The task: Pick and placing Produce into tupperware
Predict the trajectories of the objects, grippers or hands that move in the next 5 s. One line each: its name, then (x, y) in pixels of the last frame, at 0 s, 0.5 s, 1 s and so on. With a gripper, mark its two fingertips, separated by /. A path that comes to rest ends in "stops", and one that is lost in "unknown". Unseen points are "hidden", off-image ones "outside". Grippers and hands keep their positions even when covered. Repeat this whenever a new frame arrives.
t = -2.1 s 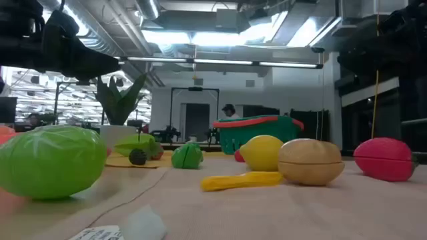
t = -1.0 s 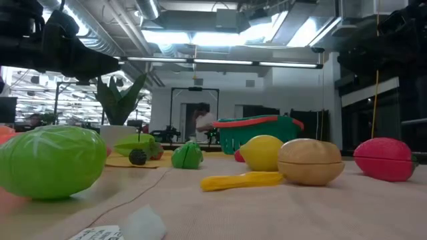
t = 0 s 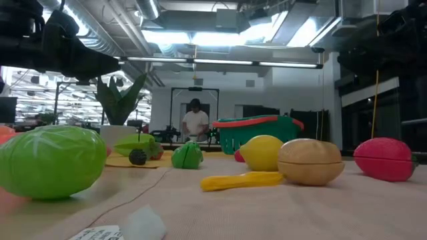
robot's left gripper: (120, 68)/(117, 64) (120, 68)/(117, 64) (120, 68)/(117, 64) (120, 68)/(117, 64) (120, 68)/(117, 64) (120, 67)/(117, 62) (121, 49)/(116, 42) (138, 46)/(134, 38) (150, 64)/(146, 56) (153, 77)/(149, 71) (153, 79)/(149, 74)
robot's right gripper: (359, 45)/(339, 59) (359, 45)/(339, 59) (359, 45)/(339, 59) (359, 45)/(339, 59) (359, 45)/(339, 57) (350, 50)/(335, 62) (342, 39)/(330, 53) (327, 30)/(317, 43) (309, 39)/(299, 50) (300, 60)/(292, 68) (300, 103)/(294, 108)

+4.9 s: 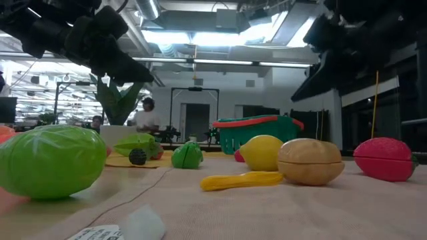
large red toy strawberry: (385, 159) (385, 159) (385, 159) (385, 159) (385, 159) (385, 159) (379, 159) stops
robot's left gripper: (153, 79)/(149, 74) (154, 80)/(150, 76) (154, 80)/(151, 76) (154, 80)/(150, 76) (154, 80)/(150, 76) (154, 80)/(150, 76) (154, 80)/(150, 76) (154, 80)/(150, 76) (154, 80)/(150, 76) (151, 86)/(147, 82) (150, 89)/(147, 86)
robot's right gripper: (299, 97)/(292, 101) (307, 123)/(300, 127) (316, 140)/(305, 144) (314, 158)/(303, 159) (313, 163)/(303, 164) (311, 164)/(305, 164) (308, 164)/(305, 164) (310, 163)/(304, 164) (305, 158)/(302, 163) (298, 154)/(296, 159) (298, 154)/(296, 159)

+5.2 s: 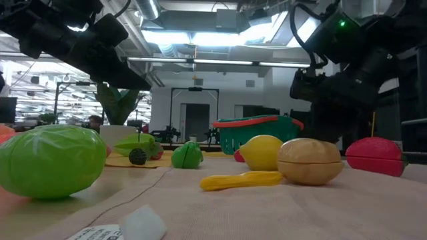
small red toy fruit: hidden hidden hidden hidden hidden (297, 120) (286, 98) (281, 84) (282, 83) (282, 87) (273, 87)
robot's right gripper: (299, 159)/(297, 163) (297, 165)/(294, 167) (301, 168)/(297, 169) (301, 170)/(299, 170) (306, 157)/(303, 158) (291, 117)/(291, 120) (278, 103)/(279, 105) (274, 81)/(274, 85) (274, 83)/(275, 85) (278, 88)/(281, 89) (268, 89)/(272, 90)

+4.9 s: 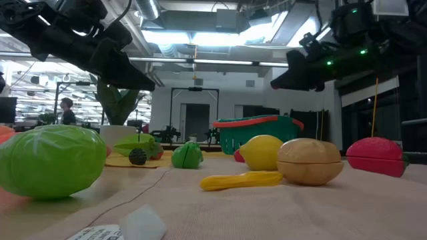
small red toy fruit: (277, 84) (260, 91) (254, 94) (254, 99) (254, 104) hidden hidden hidden hidden hidden hidden
robot's right gripper: (271, 85)/(274, 86) (255, 91)/(258, 92) (250, 93)/(254, 94) (254, 92)/(257, 93) (251, 103)/(254, 105) (248, 123)/(251, 124) (247, 128)/(250, 129) (247, 134)/(250, 135) (243, 131)/(248, 134) (240, 110)/(244, 112) (250, 82)/(252, 84)

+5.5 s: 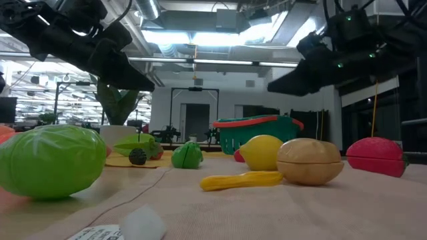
robot's left gripper: (154, 90)/(154, 87) (154, 91)/(152, 88) (151, 97)/(149, 92) (143, 103)/(141, 99) (136, 117)/(134, 115) (135, 123)/(132, 122) (132, 142)/(129, 145) (136, 141)/(135, 144) (137, 140)/(134, 145) (136, 143)/(132, 148) (137, 151)/(133, 158)

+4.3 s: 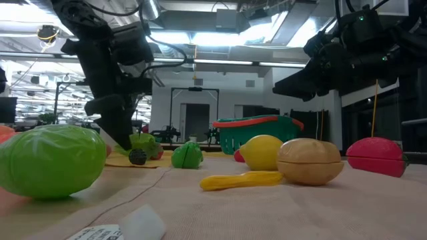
light green toy starfruit: (137, 146) (137, 146) (138, 146) (141, 146) (147, 145) stops
robot's left gripper: (133, 144)/(129, 149) (136, 152)/(132, 158) (138, 147)/(134, 153) (136, 148)/(133, 153) (135, 150)/(133, 152) (135, 150)/(133, 152) (131, 150)/(127, 155) (142, 134)/(137, 141) (142, 136)/(137, 141) (147, 134)/(143, 139) (156, 131)/(154, 135)

